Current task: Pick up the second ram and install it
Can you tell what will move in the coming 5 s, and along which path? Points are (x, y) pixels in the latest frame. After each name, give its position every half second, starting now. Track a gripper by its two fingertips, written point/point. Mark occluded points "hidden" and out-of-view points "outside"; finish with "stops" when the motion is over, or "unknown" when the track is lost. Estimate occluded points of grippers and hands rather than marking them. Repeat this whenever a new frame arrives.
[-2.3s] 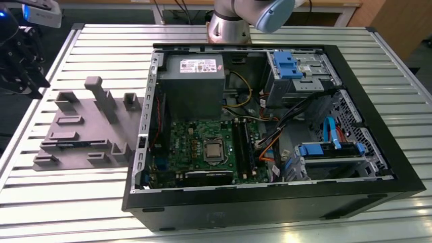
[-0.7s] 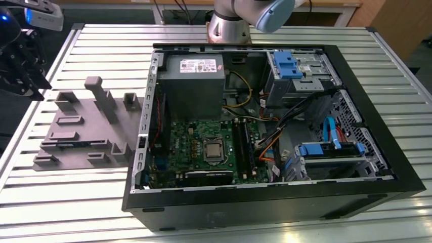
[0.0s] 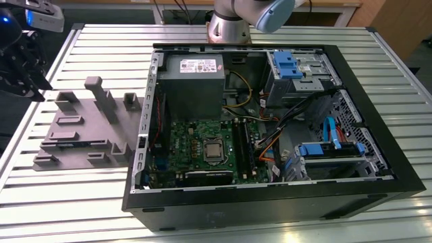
gripper: (49, 92)/(43, 103) (50, 93)/(44, 104) (51, 95)/(45, 106) (52, 99)/(46, 109) (52, 103)/(46, 114) (52, 106)/(46, 117) (53, 109)/(47, 121) stops

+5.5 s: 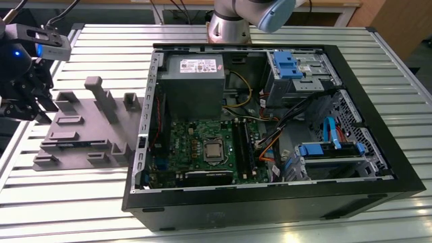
gripper: (55, 113)/(49, 124) (55, 114)/(50, 125) (56, 114)/(50, 125) (56, 114)/(50, 125) (56, 115)/(51, 126) (56, 115)/(51, 126) (57, 115)/(51, 126) (58, 117)/(52, 128) (60, 120)/(54, 131) (61, 123)/(56, 133) (63, 125)/(58, 136)

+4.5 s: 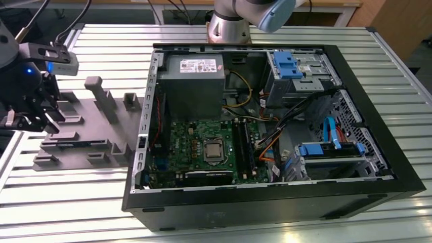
gripper: (61, 123)/(56, 133) (63, 125)/(58, 136) (64, 127)/(59, 138) (65, 130)/(60, 140) (66, 132)/(62, 142) (67, 133)/(63, 144) (68, 134)/(63, 144) (68, 134)/(64, 145) (70, 136)/(65, 147) stops

